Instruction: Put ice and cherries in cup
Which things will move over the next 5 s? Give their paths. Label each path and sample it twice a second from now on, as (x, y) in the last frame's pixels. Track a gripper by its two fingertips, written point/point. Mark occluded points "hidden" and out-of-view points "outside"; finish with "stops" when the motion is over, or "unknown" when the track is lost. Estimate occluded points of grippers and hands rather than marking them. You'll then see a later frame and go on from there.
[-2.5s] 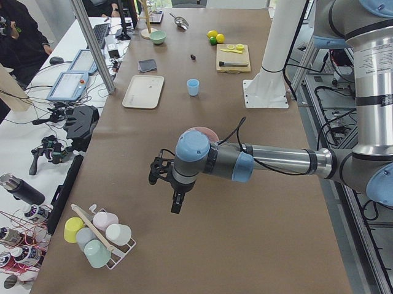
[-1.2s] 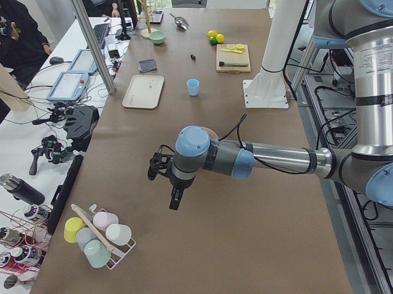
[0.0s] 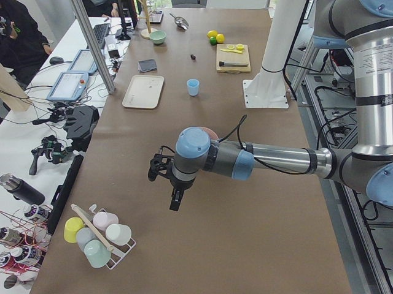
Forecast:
robot's left gripper: (174, 207)/(179, 185) (174, 208)/(180, 186) (176, 213)/(180, 191) (180, 216)/(184, 193) (178, 216)/(183, 193) (178, 215)/(182, 192) (177, 214)/(181, 192) (176, 212)/(181, 190) (174, 210)/(180, 188) (166, 201)/(174, 180) (162, 180)/(174, 165)

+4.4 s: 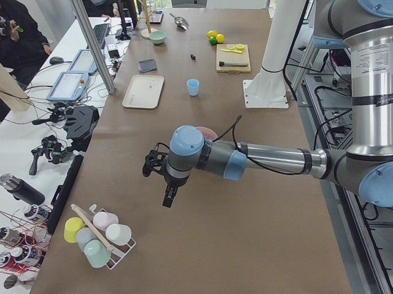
robot's left gripper: (167, 203)/(174, 182) (163, 184)/(174, 167) (161, 166)/(176, 153) (163, 147)/(178, 136) (169, 133)/(184, 125) (177, 127)/(190, 121) (184, 131)/(195, 125) (188, 134)/(199, 128) stops

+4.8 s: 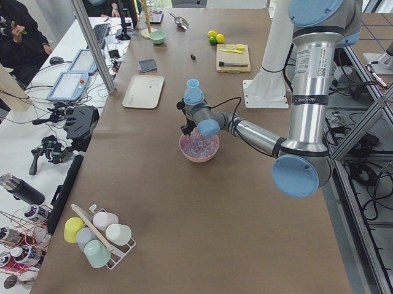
robot's left gripper: (189, 135)/(200, 129) (190, 135)/(200, 130) (191, 135)/(201, 130) (194, 135)/(199, 133) (195, 136)/(199, 134) (197, 134)/(201, 132) (188, 110)/(192, 108) (196, 93)/(198, 91) (200, 85)/(203, 83) (198, 83)/(200, 80) (194, 83)/(196, 80)

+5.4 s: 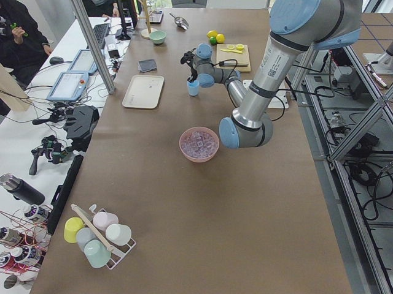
robot's left gripper: (192, 83)/(194, 80) (190, 84)/(194, 79) (187, 84)/(196, 74) (182, 86)/(190, 76) (172, 102)/(180, 89) (172, 133)/(182, 120) (176, 136)/(188, 125) (181, 133)/(194, 124) (188, 133)/(199, 126) (189, 135)/(199, 129) (191, 135)/(201, 128)

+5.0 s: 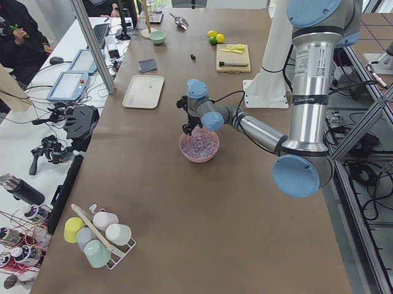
clear ice cube: (189, 140) (189, 140) (189, 140) (189, 140) (189, 140) (191, 139) (192, 138) (192, 136) (189, 133) (185, 118) (181, 97)
robot's left gripper: (191, 135)/(201, 128) (192, 139)/(202, 133) (192, 141)/(202, 135) (193, 141)/(203, 135) (193, 141)/(204, 134) (195, 141)/(205, 134) (199, 139)/(204, 135) (202, 139)/(206, 137) (200, 138)/(204, 135) (193, 122)/(196, 119) (187, 93)/(189, 91)

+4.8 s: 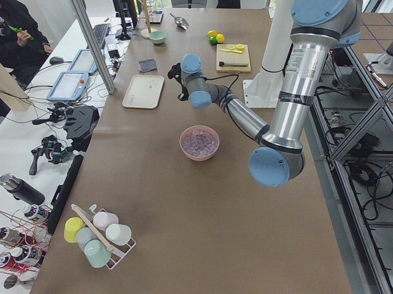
clear ice cube: (180, 99) (184, 93) (188, 86) (192, 80) (194, 80) (194, 80) (193, 82) hidden hidden hidden hidden
robot's left gripper: (187, 102)/(190, 99) (187, 85)/(189, 83) (189, 79)/(191, 76) (195, 80)/(197, 78) (197, 80)/(199, 78) (196, 81)/(198, 78) (194, 82)/(198, 75) (189, 83)/(194, 74) (182, 95)/(189, 82) (185, 113)/(190, 98) (192, 130)/(196, 116)

